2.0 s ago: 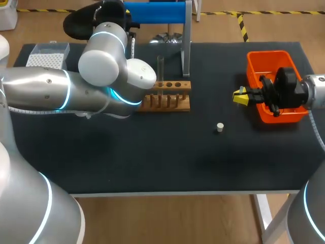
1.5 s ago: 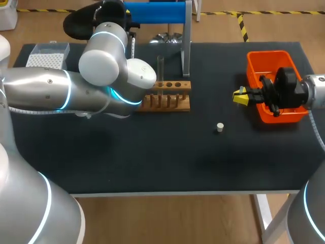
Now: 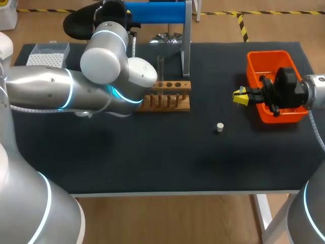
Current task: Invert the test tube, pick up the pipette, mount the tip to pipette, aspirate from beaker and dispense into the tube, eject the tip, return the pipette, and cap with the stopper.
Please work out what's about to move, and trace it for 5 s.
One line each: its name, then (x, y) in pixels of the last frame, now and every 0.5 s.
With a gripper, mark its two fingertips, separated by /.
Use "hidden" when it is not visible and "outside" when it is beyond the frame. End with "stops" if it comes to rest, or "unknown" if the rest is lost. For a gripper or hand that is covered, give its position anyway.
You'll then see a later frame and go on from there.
white and blue pipette: hidden hidden hidden hidden hidden hidden (121, 11) (119, 10) (122, 11) (137, 13) (152, 15)
robot's left gripper: (117, 10)/(127, 11) (117, 11)/(126, 11) (118, 10)/(124, 10) (116, 3)/(123, 3) outside outside outside outside outside outside outside/(163, 0)

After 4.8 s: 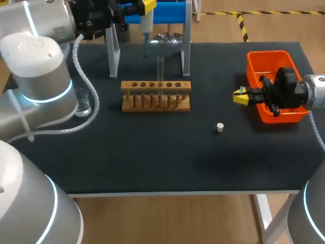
white and blue pipette: (147, 14) (160, 16) (162, 17) (162, 17) (163, 20) (161, 20) stops
translucent blue pipette tip: (240, 94) (240, 94) (240, 94) (240, 94) (240, 94) (240, 94) (240, 94) (239, 94) (229, 92) (208, 88) (186, 83)
robot's left gripper: outside outside/(169, 1) outside/(171, 2) outside/(171, 1) outside/(172, 4) (167, 0)/(170, 6) stops
robot's right gripper: (232, 98)/(231, 97) (232, 98)/(231, 97) (232, 98)/(231, 97) (232, 98)/(231, 97) (232, 98)/(231, 97) (232, 98)/(231, 97) (232, 98)/(231, 97) (232, 98)/(231, 97) (222, 97)/(222, 95) (196, 92)/(196, 91) (179, 86)/(179, 85)

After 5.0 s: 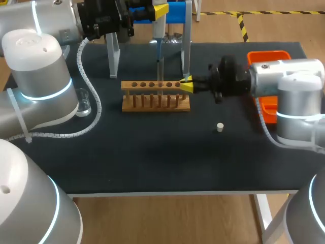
translucent blue pipette tip: (186, 83) (176, 80) (167, 77) (159, 75) (158, 72) (157, 71) stops
robot's right gripper: (179, 86)/(179, 85) (165, 82)/(165, 81) (157, 79)/(157, 78) (152, 78)/(152, 77) (150, 76)/(150, 75) (150, 75)/(149, 74) (150, 74)/(149, 72) stops

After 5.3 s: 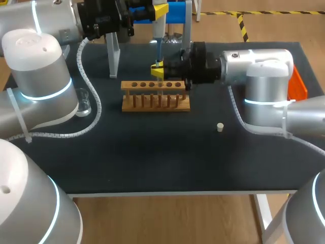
white and blue pipette: (159, 20) (159, 20) (159, 19) (159, 19) (159, 18) (159, 17) (159, 19) (159, 20) (159, 20) (152, 23) (139, 27)
translucent blue pipette tip: (157, 69) (157, 69) (157, 69) (157, 68) (157, 68) (157, 66) (157, 66) (157, 70) (157, 70) (150, 72) (140, 75)
robot's left gripper: outside/(169, 5) outside/(169, 5) outside/(169, 5) outside/(169, 5) outside/(169, 5) outside/(169, 3) outside/(169, 5) outside/(169, 5) outside/(169, 5) outside/(169, 5) (157, 4)/(159, 10)
robot's right gripper: (150, 71)/(149, 70) (150, 72)/(150, 70) (150, 72)/(150, 71) (150, 71)/(150, 69) (149, 69)/(149, 68) (149, 65)/(149, 64) (150, 70)/(150, 62) (170, 91)/(167, 70) (199, 103)/(196, 81) (204, 104)/(201, 81) (204, 104)/(201, 81)

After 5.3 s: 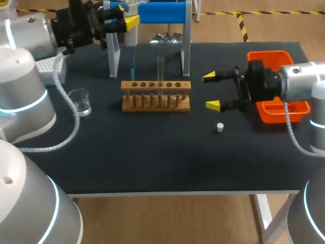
white and blue pipette: (131, 30) (96, 34) (74, 39) (67, 42) stops
translucent blue pipette tip: (133, 76) (102, 80) (84, 84) (79, 85) stops
robot's left gripper: (135, 11)/(138, 17) (97, 16)/(99, 22) (75, 22)/(78, 27) (67, 24)/(69, 29) stops
robot's right gripper: (204, 104)/(201, 81) (204, 104)/(201, 81) (204, 104)/(201, 81) (204, 104)/(201, 81) (204, 104)/(201, 81) (204, 104)/(201, 81) (189, 105)/(188, 82) (153, 113)/(154, 88) (128, 113)/(133, 90) (110, 112)/(119, 91) (101, 112)/(111, 92)

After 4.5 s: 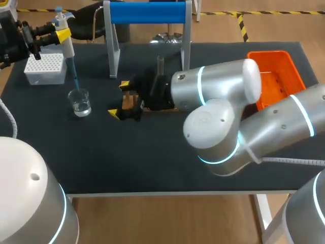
white and blue pipette: (67, 43) (67, 43) (67, 43) (67, 43) (67, 43) (67, 47) (67, 53) (67, 58) (68, 61) (69, 63) (69, 64)
translucent blue pipette tip: (77, 86) (77, 86) (77, 86) (77, 86) (77, 86) (77, 89) (78, 93) (78, 98) (79, 99) stops
robot's left gripper: (68, 24)/(70, 29) (68, 24)/(70, 29) (68, 24)/(70, 29) (68, 24)/(70, 29) (68, 24)/(70, 29) (66, 30)/(68, 35) (67, 39)/(69, 44) (69, 42)/(71, 47) (69, 45)/(71, 50) (70, 47)/(72, 52) (70, 48)/(72, 53)
robot's right gripper: (110, 112)/(119, 91) (101, 112)/(111, 92) (97, 115)/(108, 95) stops

